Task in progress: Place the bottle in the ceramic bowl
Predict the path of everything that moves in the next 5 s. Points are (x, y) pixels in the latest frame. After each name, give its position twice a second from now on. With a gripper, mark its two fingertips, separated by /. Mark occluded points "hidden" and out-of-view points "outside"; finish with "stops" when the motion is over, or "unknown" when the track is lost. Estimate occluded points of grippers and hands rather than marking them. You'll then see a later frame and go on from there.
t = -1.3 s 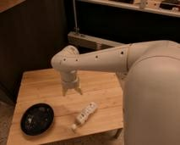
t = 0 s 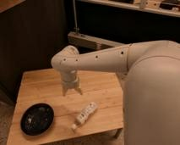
clear bottle with white label and cap: (85, 116) (85, 116) (85, 116) (86, 115) (86, 115) (85, 115) (82, 113) (78, 111) (76, 111) (72, 105) (69, 98)
robot's right gripper: (64, 94)/(81, 93) (64, 94)/(81, 93) (69, 94)/(86, 95) (83, 98)/(100, 104) (90, 102)/(104, 111) (87, 104)/(100, 113) (80, 100)/(92, 109) (77, 101)/(85, 106) (78, 103)/(79, 103) (76, 100)/(77, 100) (74, 91)/(75, 91)

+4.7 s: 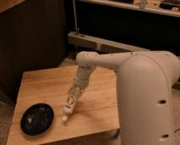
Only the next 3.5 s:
clear bottle with white label and cap: (71, 103) (67, 95) (57, 93) (50, 99) (44, 105) (38, 111) (35, 113) (35, 113)
robot's right gripper: (75, 96)/(77, 96) (73, 89)/(74, 89) (62, 88)/(63, 89) (46, 92)/(48, 93) (37, 101)/(52, 101) (39, 102)/(59, 103) stops

